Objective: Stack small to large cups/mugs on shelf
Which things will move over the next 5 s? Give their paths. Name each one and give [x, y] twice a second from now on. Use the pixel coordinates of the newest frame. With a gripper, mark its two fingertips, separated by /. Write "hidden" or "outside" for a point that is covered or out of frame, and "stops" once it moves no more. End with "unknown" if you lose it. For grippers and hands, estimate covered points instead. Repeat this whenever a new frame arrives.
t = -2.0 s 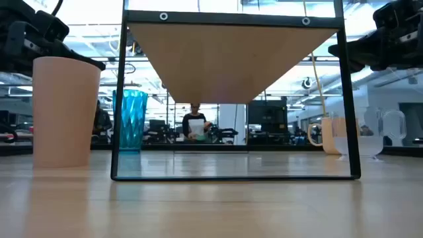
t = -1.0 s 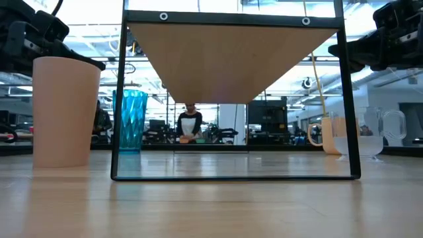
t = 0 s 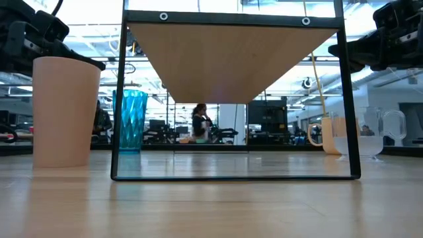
right gripper: [329, 50]/[346, 71] [329, 50]/[346, 71] [329, 50]/[346, 71] [329, 50]/[346, 71] [329, 50]/[346, 71] [328, 50]/[346, 74] [327, 51]/[346, 76] [329, 30]/[346, 61] [333, 0]/[345, 18] outside outside

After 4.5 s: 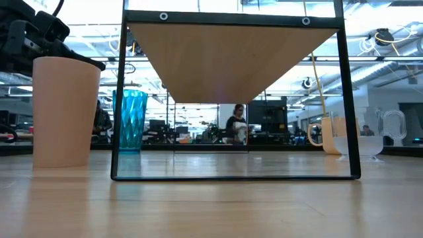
right gripper: outside outside outside outside outside outside outside outside [348, 38]/[345, 41] [369, 53]/[360, 58] [396, 38]/[393, 38]

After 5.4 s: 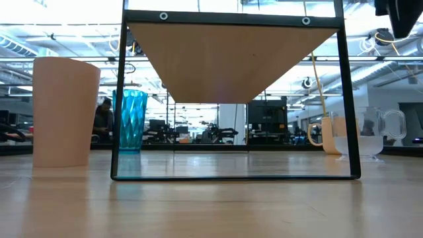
clear glass mug: [366, 134] [366, 134] [366, 134] [366, 134] [365, 131] [351, 98] [338, 66] hidden hidden hidden hidden
right gripper: [403, 37]/[397, 38] [375, 63]/[363, 68] [365, 98]/[355, 99] [368, 117]/[357, 117] [365, 118]/[359, 118] [351, 82]/[347, 83] [338, 48]/[334, 48] outside outside outside outside

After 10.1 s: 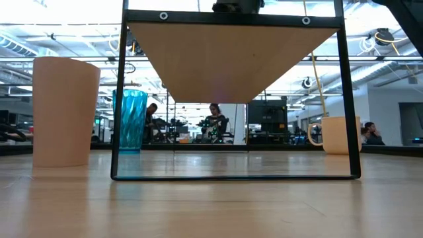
right gripper: [228, 34]/[225, 36] [227, 35]/[224, 37] [227, 36]/[222, 38] [229, 36]/[218, 37] [231, 32]/[215, 33] [237, 20]/[224, 22] outside outside outside outside outside

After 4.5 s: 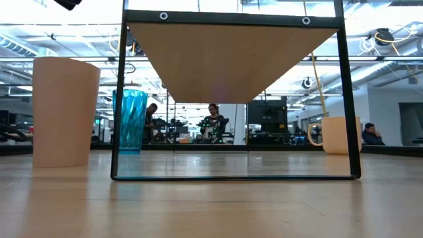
left gripper: outside outside outside outside outside [15, 34]/[59, 46] [7, 15]/[48, 26] [0, 0]/[40, 10] outside outside outside

